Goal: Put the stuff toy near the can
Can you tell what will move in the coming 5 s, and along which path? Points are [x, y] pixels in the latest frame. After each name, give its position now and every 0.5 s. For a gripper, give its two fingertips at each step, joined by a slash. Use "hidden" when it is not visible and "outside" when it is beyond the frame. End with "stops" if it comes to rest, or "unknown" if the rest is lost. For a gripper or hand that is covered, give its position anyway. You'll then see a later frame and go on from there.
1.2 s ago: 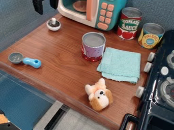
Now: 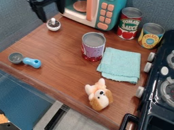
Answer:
plush toy dog: [99, 95] [99, 95] [99, 95] [102, 97] [106, 101] [106, 103] [105, 104] [106, 104] [106, 103] [108, 104] [110, 106]
black robot gripper: [45, 22]/[62, 14] [59, 51]/[82, 44] [73, 71]/[97, 66] [83, 85]/[109, 83] [89, 95]/[114, 94] [91, 97]/[112, 96] [93, 96]/[104, 95] [90, 94]/[102, 93] [83, 94]/[104, 90] [85, 97]/[109, 94] [93, 103]/[114, 101]

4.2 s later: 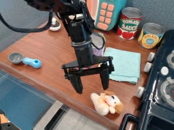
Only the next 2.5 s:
plush toy dog: [106, 103] [109, 105] [111, 106] [108, 103] [89, 85] [76, 51]
black robot gripper: [80, 93]/[105, 89] [88, 100]/[111, 97] [97, 106]/[116, 104] [97, 104]/[113, 103] [80, 86]/[93, 84] [67, 53]/[80, 49]

